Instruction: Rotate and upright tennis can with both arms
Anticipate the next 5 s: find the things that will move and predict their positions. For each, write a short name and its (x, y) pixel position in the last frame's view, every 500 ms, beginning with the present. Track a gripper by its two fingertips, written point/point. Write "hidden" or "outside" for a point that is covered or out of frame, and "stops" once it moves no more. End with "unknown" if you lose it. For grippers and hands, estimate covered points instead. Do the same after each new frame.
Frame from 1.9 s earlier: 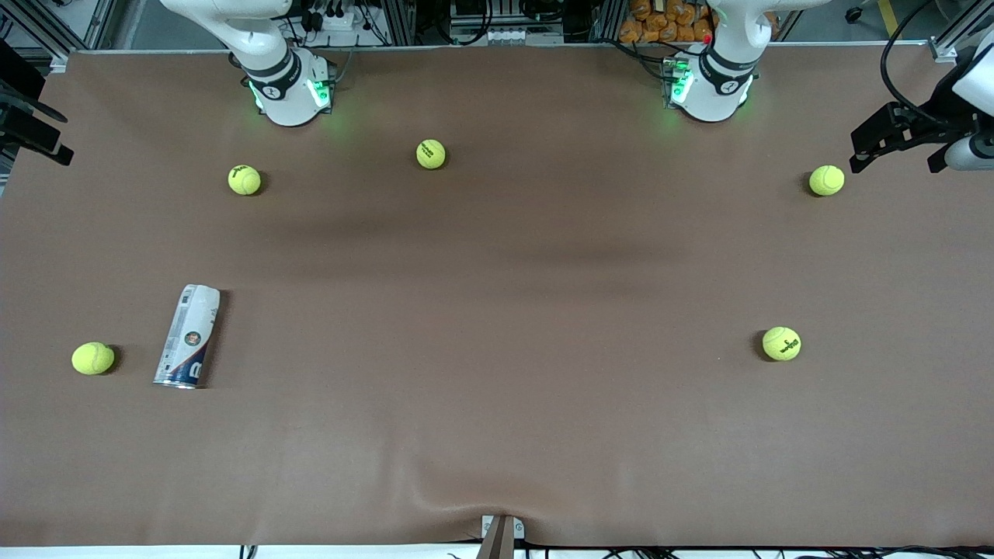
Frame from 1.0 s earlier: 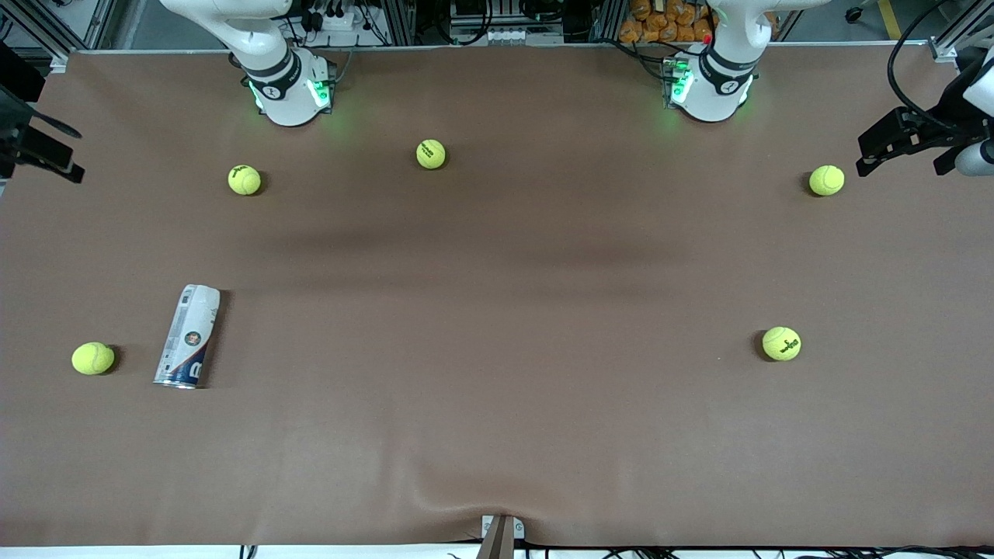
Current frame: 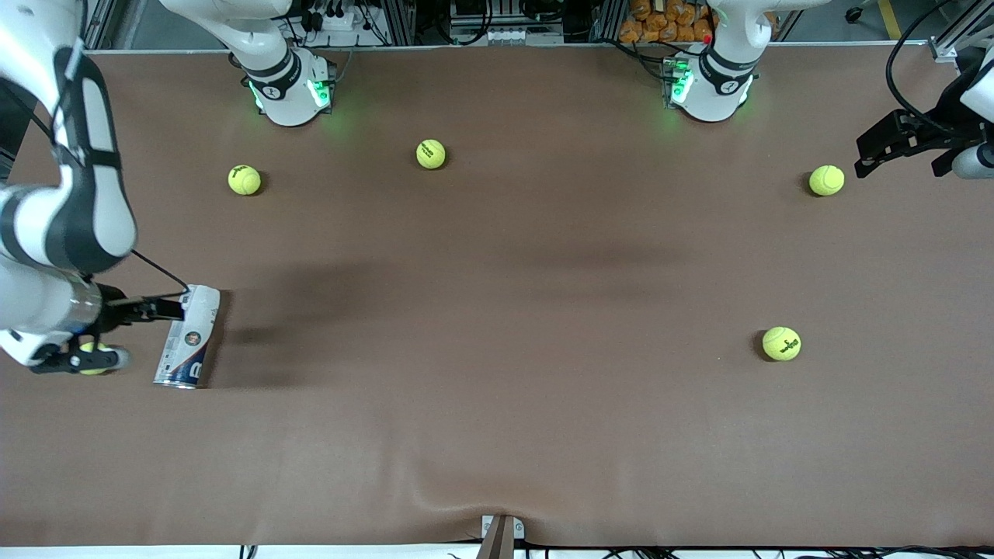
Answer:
white and blue tennis ball can: (188, 335) (188, 335) (189, 335) (193, 336) (196, 339) (240, 337) (358, 318) (449, 297) (489, 289) (494, 299) (495, 307)
robot's left gripper: (860, 173)/(931, 171) (860, 173)/(932, 171) (860, 173)/(931, 171) (857, 172)/(928, 171) (855, 172)/(926, 171) (854, 172)/(925, 171) (854, 173)/(925, 171) (854, 173)/(925, 171) (853, 173)/(924, 171) (849, 176)/(920, 175) (803, 188)/(866, 192)
robot's right gripper: (128, 319)/(177, 314) (148, 341)/(191, 335) (170, 340)/(209, 334) (178, 337)/(216, 331) (187, 342)/(219, 332) (203, 347)/(234, 322) (302, 334)/(322, 294) (442, 315)/(445, 277) (489, 310)/(488, 279) (495, 320)/(495, 289) (502, 324)/(500, 291)

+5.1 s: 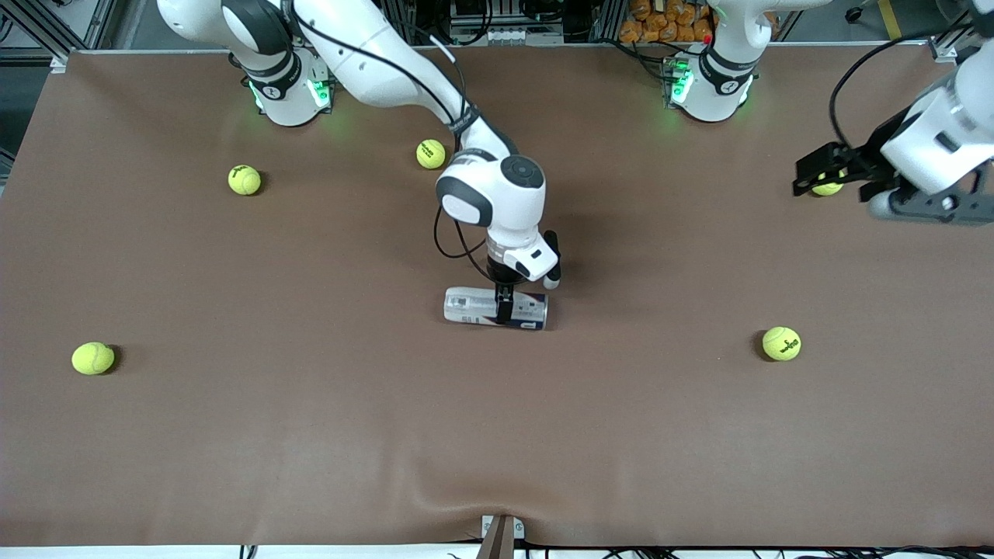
robot's left gripper: (793, 191)/(854, 196) (703, 221)/(743, 227) (635, 259)/(662, 255) (585, 282)/(610, 276) (571, 302)/(587, 295) (553, 308)/(565, 301) (547, 312)/(556, 308) (543, 312)/(552, 309) (535, 313)/(542, 309) (523, 311)/(528, 308) (521, 313)/(521, 313)
robot's right gripper: (500, 322)/(499, 288) (484, 302)/(500, 270) (387, 316)/(427, 285) (225, 317)/(286, 295) (82, 254)/(149, 245) (52, 203)/(114, 203) (66, 196)/(124, 201) (48, 188)/(110, 189) stops

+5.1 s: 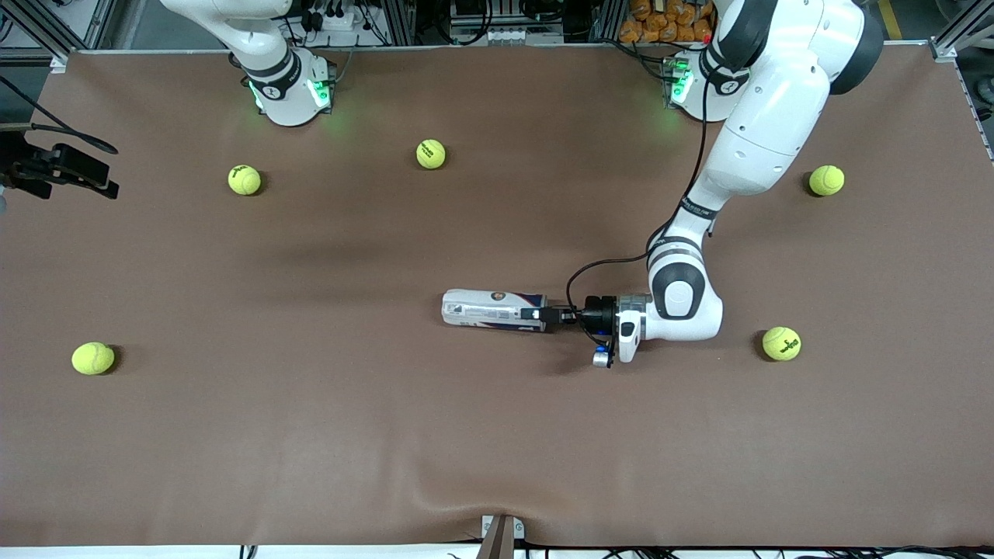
white and blue tennis ball can: (492, 311) (485, 318) (478, 316) (466, 308) (464, 290) (471, 275) (487, 272) (503, 277) (519, 282) (530, 287) (523, 291)
robot's left gripper: (520, 315)/(521, 314) (514, 322)/(514, 321) (509, 321)/(510, 321) (495, 316)/(496, 316) (488, 297)/(489, 297) (484, 281)/(485, 280) (490, 276)/(491, 275) (493, 275)/(494, 274) (515, 272)/(517, 271) stops

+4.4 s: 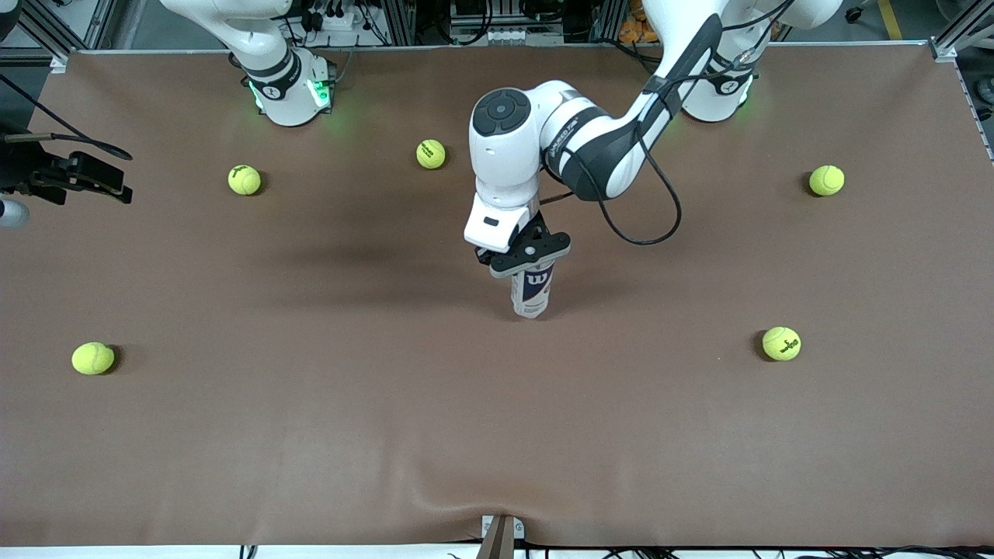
white and blue tennis ball can: (531, 286) (525, 290) (519, 295) stops
robot's left gripper: (513, 270)/(514, 270) (515, 274)/(519, 272) (502, 281)/(538, 269) (519, 269)/(569, 252) (591, 233)/(652, 222) (684, 207)/(751, 200) (782, 218)/(849, 207) (848, 221)/(912, 208) (862, 208)/(928, 195) (890, 190)/(958, 177) (893, 190)/(962, 178)

